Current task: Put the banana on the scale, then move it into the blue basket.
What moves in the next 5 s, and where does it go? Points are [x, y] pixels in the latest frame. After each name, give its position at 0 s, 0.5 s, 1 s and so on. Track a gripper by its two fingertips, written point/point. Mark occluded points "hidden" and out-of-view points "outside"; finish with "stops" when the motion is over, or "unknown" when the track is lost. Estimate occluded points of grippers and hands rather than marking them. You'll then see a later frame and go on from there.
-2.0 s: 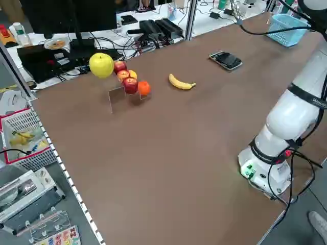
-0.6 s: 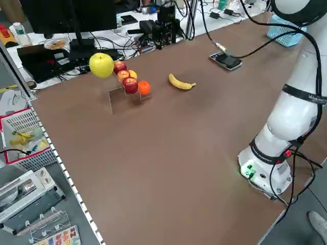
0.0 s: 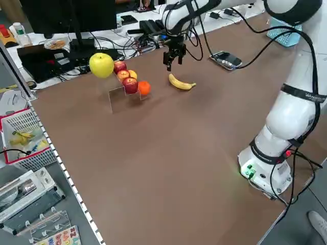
yellow banana: [181, 84] [181, 84] [181, 84] [191, 76] [207, 64] [224, 52] [228, 55] [228, 58] stops
black robot gripper: [169, 71]/[180, 64] [172, 78]/[180, 72] [175, 85]/[180, 80] [187, 81]/[190, 75] [205, 68]/[208, 63] [223, 56]/[226, 51] [227, 59]/[230, 54] [222, 54]/[225, 49] [213, 41]/[216, 36] [203, 28]/[207, 23] [207, 32]/[211, 27]

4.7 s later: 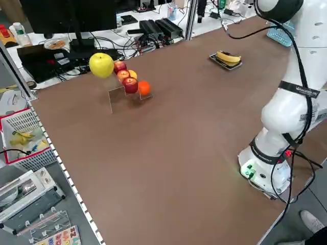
yellow banana: [228, 58] [228, 58] [228, 58] [228, 58] [228, 56] [228, 53] [241, 42] [264, 26] [287, 10] [291, 14] [295, 18]
black robot gripper: [199, 23]/[203, 17] [213, 38]/[217, 33] [226, 52]/[230, 48] [226, 60]/[231, 56] [225, 59]/[229, 54] [224, 56]/[228, 51] [237, 45]/[241, 40] [260, 29]/[264, 24] [283, 13]/[286, 8] [286, 16]/[289, 12] [289, 20]/[293, 15]

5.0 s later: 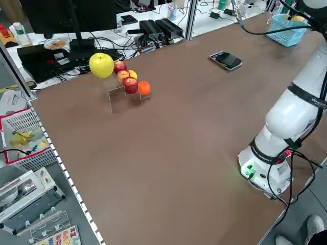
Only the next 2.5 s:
yellow banana: [295, 18] [291, 26] [287, 34] stops

